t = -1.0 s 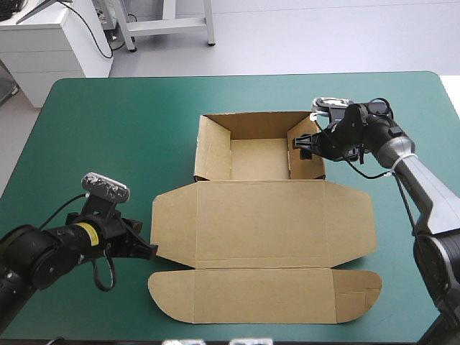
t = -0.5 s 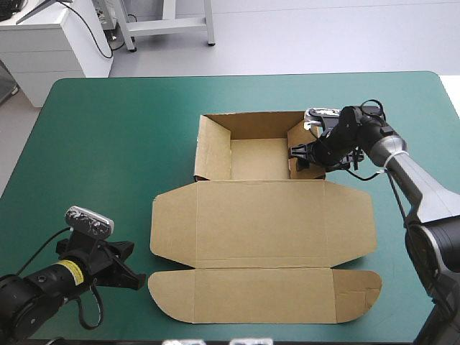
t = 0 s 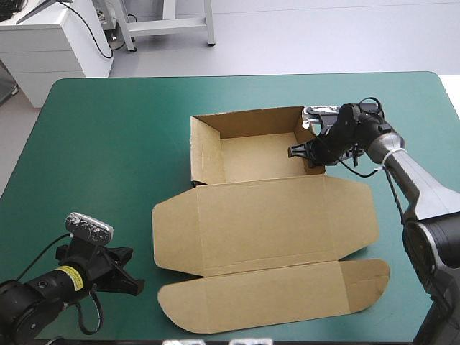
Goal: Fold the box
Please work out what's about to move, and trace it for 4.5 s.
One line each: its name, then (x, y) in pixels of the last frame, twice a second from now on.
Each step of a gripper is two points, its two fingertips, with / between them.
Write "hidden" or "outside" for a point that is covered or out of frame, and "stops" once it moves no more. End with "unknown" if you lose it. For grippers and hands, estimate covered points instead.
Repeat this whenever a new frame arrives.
open brown cardboard box: (264, 223) (363, 178) (390, 184) (385, 185) stops
left gripper: (130, 253)/(142, 287) (130, 253)/(142, 287) (130, 253)/(142, 287) (131, 252)/(142, 287) (131, 256)/(142, 291) (132, 256)/(138, 298) (122, 265)/(128, 319) (111, 273)/(118, 340) stops
right gripper: (308, 165)/(313, 165) (422, 130)/(429, 130) (459, 141)/(459, 143) (454, 134)/(459, 137) outside (394, 201)/(376, 266) (397, 232)/(374, 291) (400, 264)/(373, 316) (399, 264)/(372, 319) (397, 264)/(372, 320)

